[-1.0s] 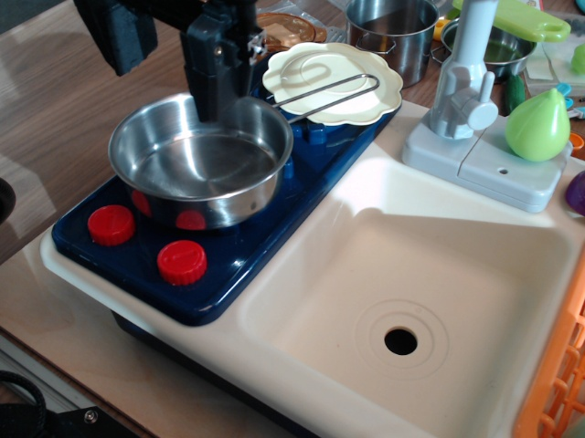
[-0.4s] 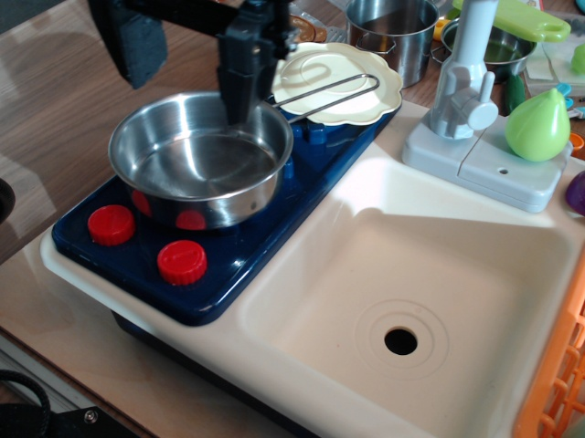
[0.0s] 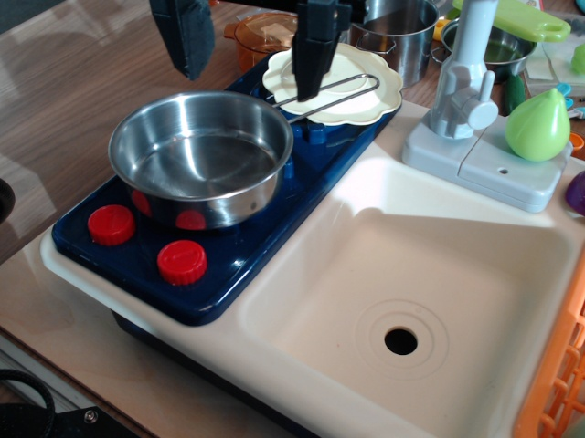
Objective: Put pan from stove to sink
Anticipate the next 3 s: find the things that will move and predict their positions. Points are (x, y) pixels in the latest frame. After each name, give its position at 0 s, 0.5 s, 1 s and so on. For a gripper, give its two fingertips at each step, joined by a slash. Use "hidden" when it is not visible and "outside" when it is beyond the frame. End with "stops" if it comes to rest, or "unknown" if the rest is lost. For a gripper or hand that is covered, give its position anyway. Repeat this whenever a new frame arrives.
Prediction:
steel pan with wire handle: (204, 159) (204, 159) (204, 159) (204, 159) (197, 155) (237, 175) (277, 195)
black robot gripper: (192, 79)/(304, 100) (232, 120)/(340, 134) (236, 138)/(334, 151) (245, 164)/(315, 174) (259, 177)/(292, 187) (304, 203)/(335, 213) (349, 230)/(378, 238)

